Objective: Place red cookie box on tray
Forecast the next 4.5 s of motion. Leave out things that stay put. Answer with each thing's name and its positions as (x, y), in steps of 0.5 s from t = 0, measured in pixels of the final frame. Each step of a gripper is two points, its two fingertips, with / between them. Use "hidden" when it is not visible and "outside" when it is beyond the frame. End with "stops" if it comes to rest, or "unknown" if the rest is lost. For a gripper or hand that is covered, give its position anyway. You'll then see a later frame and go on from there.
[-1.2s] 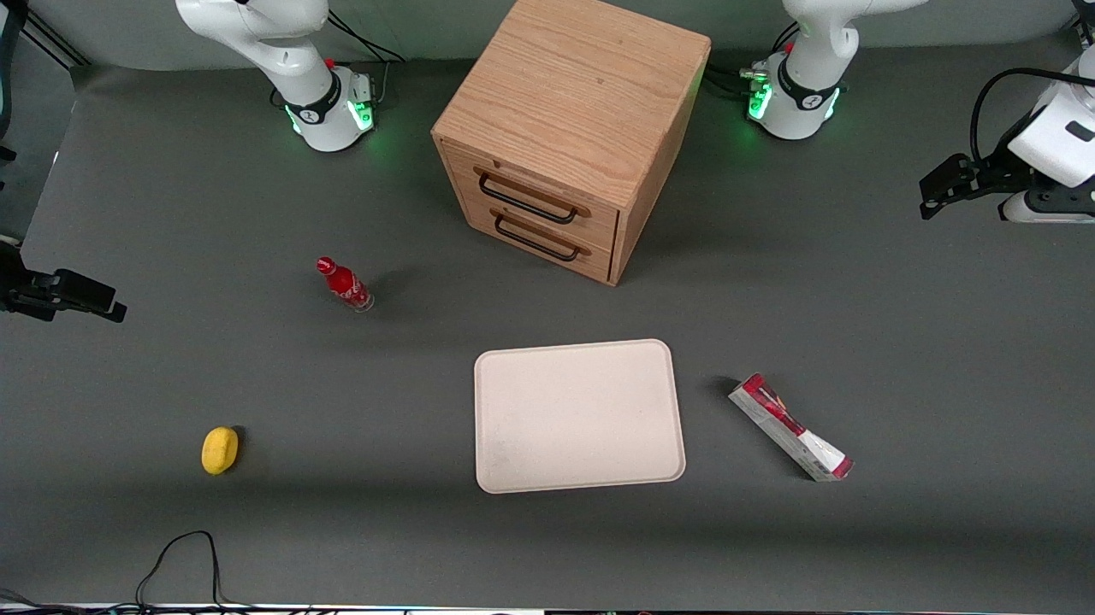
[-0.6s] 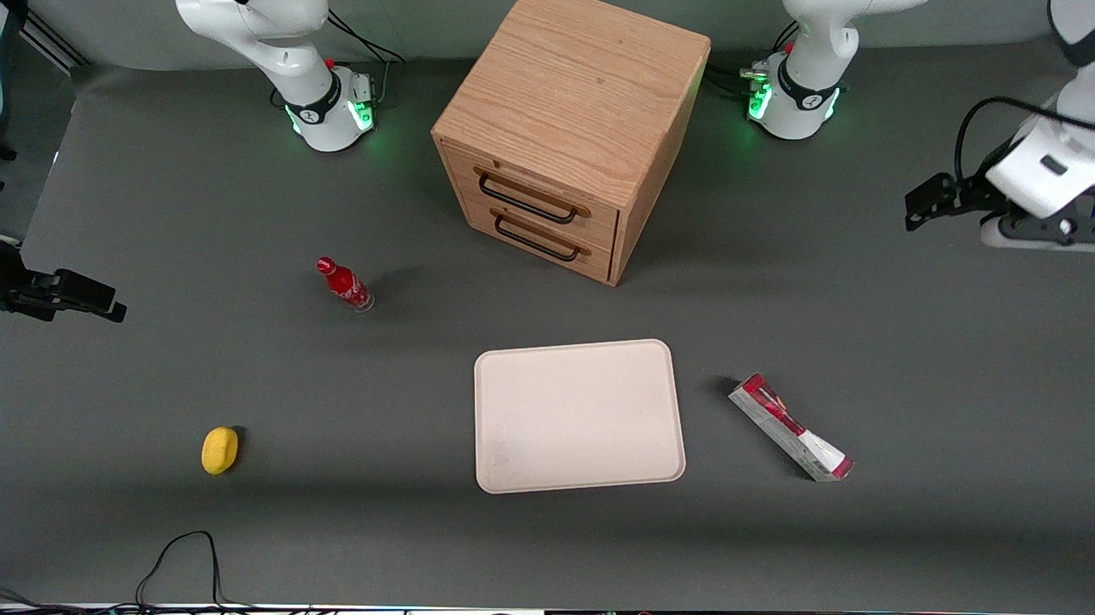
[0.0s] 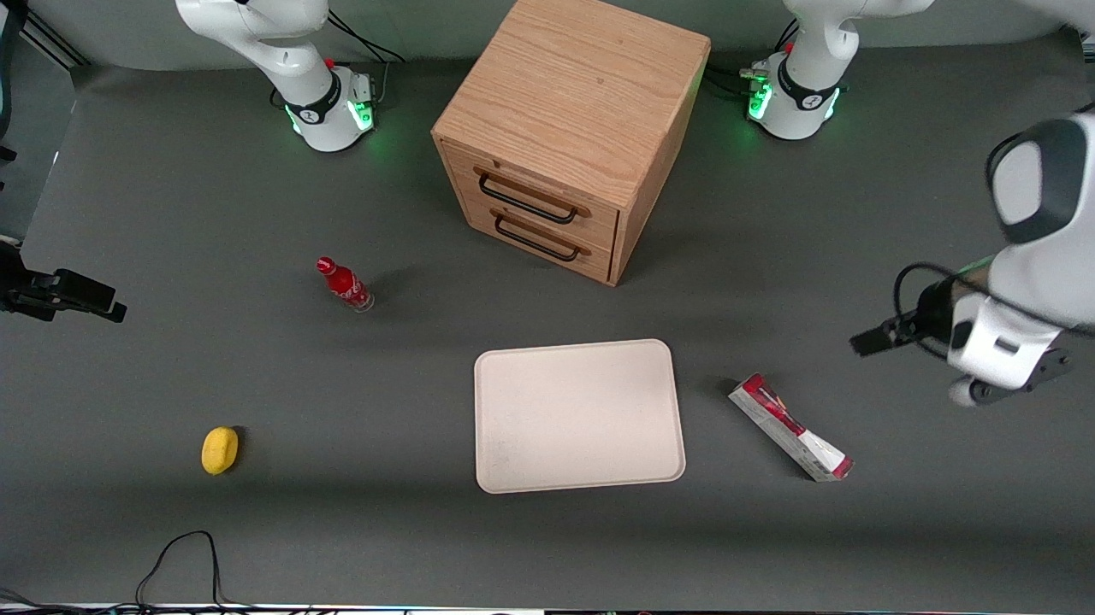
red cookie box: (790, 427) (791, 427) (797, 429) (804, 431) (781, 403) (742, 359) (674, 383) (648, 401) stops
gripper: (857, 341)/(912, 321) (794, 428)/(830, 391) (783, 440)/(807, 412) (795, 429)/(796, 428) (861, 398)/(862, 398) (756, 347)/(757, 347) (665, 384)/(666, 384) (649, 401)/(650, 401) (637, 409)/(669, 407) (754, 381)/(817, 374)

